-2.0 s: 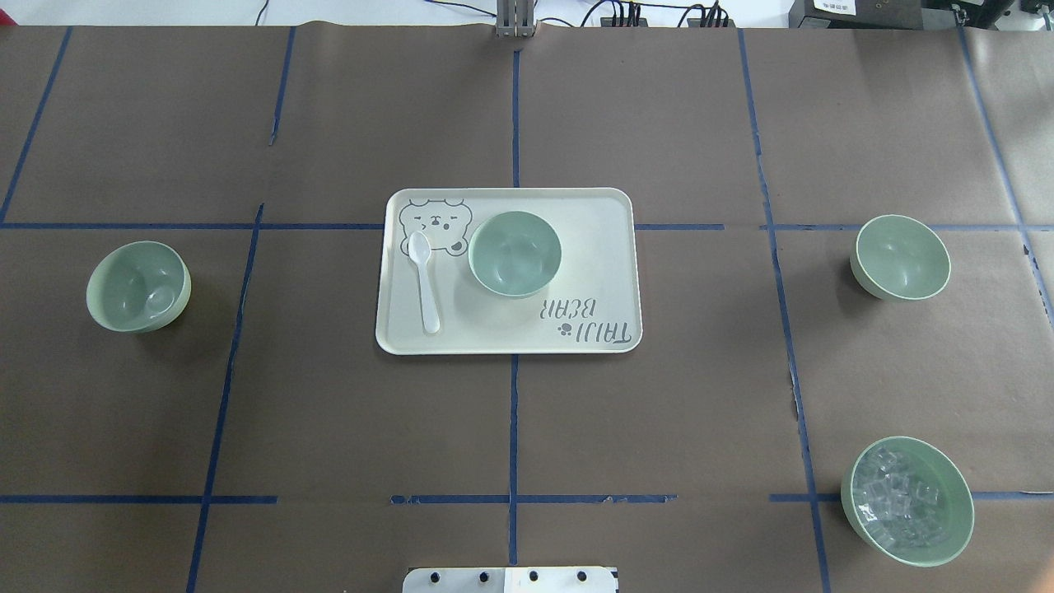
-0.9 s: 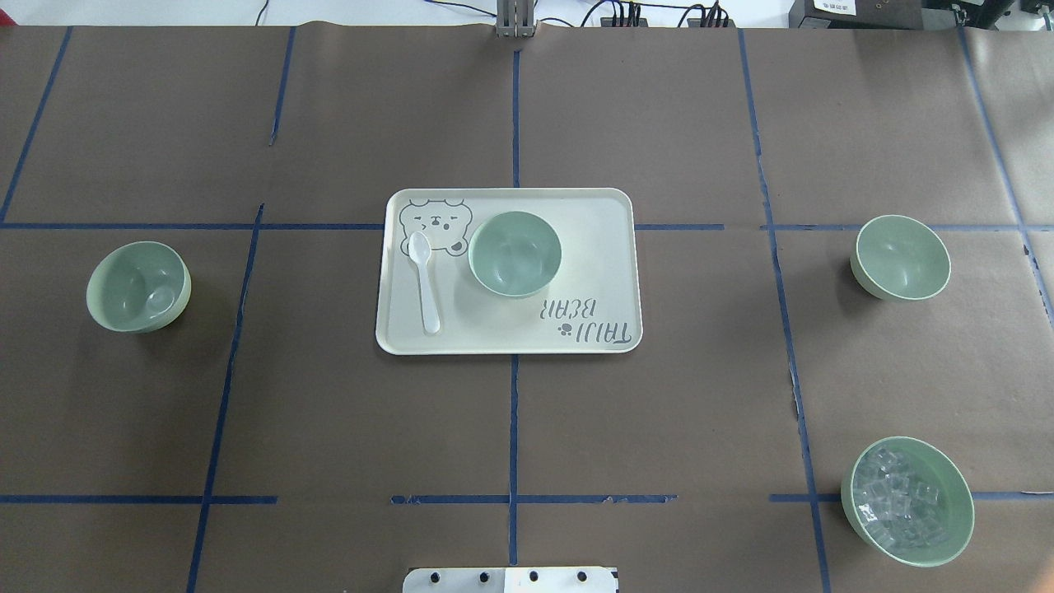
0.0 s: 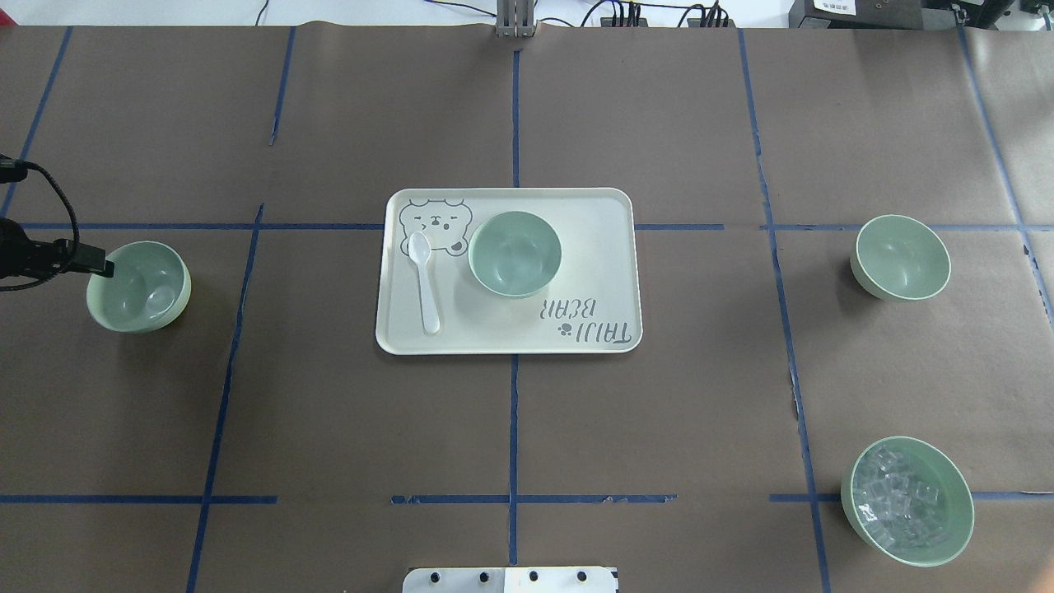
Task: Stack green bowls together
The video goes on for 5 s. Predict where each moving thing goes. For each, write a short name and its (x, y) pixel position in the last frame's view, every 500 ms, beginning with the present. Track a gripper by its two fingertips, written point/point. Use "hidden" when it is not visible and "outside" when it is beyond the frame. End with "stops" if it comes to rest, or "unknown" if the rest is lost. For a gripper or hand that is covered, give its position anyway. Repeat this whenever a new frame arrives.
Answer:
pale green bowl: (138, 287) (138, 287) (138, 286) (142, 280) (165, 242) (207, 189) (249, 163) (332, 163) (414, 179) (474, 199) (502, 228)
pale green bowl: (901, 257) (901, 257) (901, 257) (901, 257) (901, 257) (901, 257) (901, 257) (901, 257) (902, 254) (908, 239) (919, 217)
robot's left gripper: (48, 271)/(107, 269) (65, 284)/(121, 283) (90, 288)/(119, 287) (112, 289)/(115, 289) (118, 253)/(121, 253) (164, 209)/(167, 208) (218, 184)/(221, 183) (285, 191)/(288, 189) (379, 208)/(382, 207) (452, 238)/(454, 236) (470, 262)/(473, 260)
robot's right gripper: outside outside outside (1028, 191)/outside (996, 189)/(1051, 190) (939, 203)/(993, 205) (924, 244)/(977, 243) (924, 257)/(960, 256) (933, 257)/(935, 257) (947, 226)/(950, 226) (954, 211)/(957, 211)

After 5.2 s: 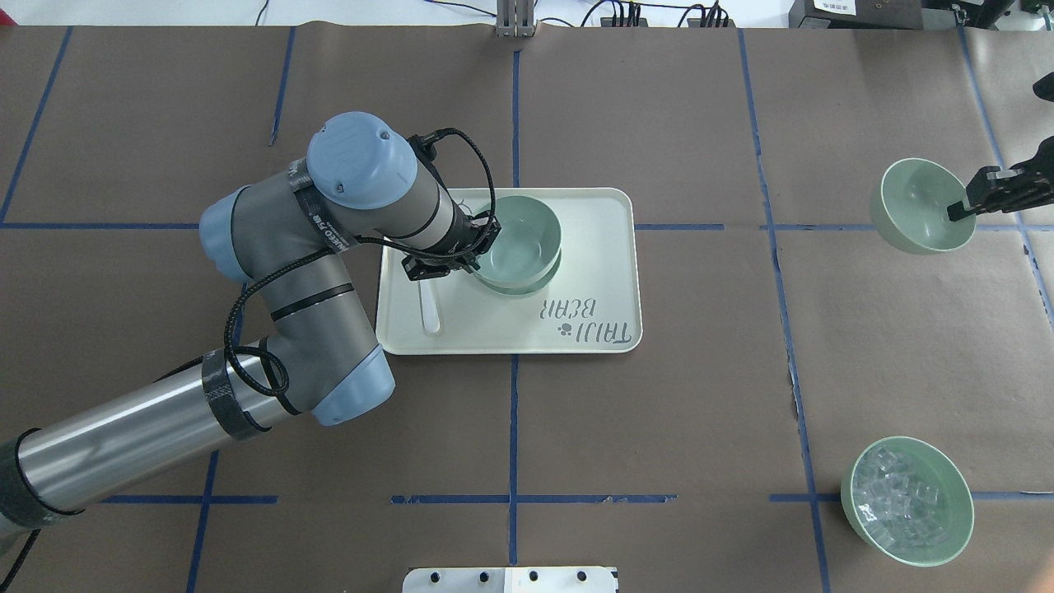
pale green bowl: (924, 206) (897, 190) (858, 169) (719, 178) (590, 199) (526, 215) (511, 223) (512, 234) (514, 244) stops
robot's left gripper: (470, 263)/(472, 261) (455, 256)/(487, 237) (406, 234)/(463, 207) (314, 204)/(379, 186) (225, 163)/(295, 152) (137, 134)/(210, 130) (118, 131)/(191, 129) (118, 131)/(191, 129) (118, 132)/(191, 130) (70, 124)/(144, 125) outside/(2, 133)
robot's right gripper: (954, 209)/(957, 209) (951, 204)/(953, 204) (891, 179)/(893, 180) (740, 186)/(742, 187) (614, 217)/(617, 218) (563, 221)/(566, 222) (554, 230)/(558, 230) (536, 232)/(566, 239) (536, 203)/(597, 218) (640, 187)/(705, 193) (781, 202)/(845, 191)

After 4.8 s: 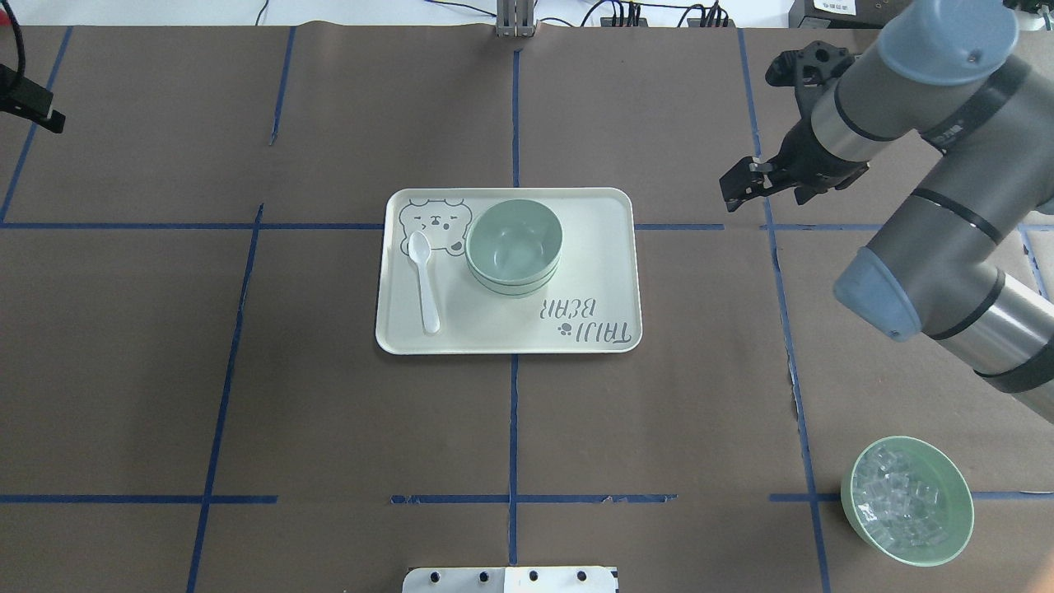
robot's left gripper: outside/(57, 126) outside outside outside outside stops
robot's right gripper: (730, 200)/(795, 193) (884, 209)/(945, 194) (1052, 227)/outside outside outside outside stops

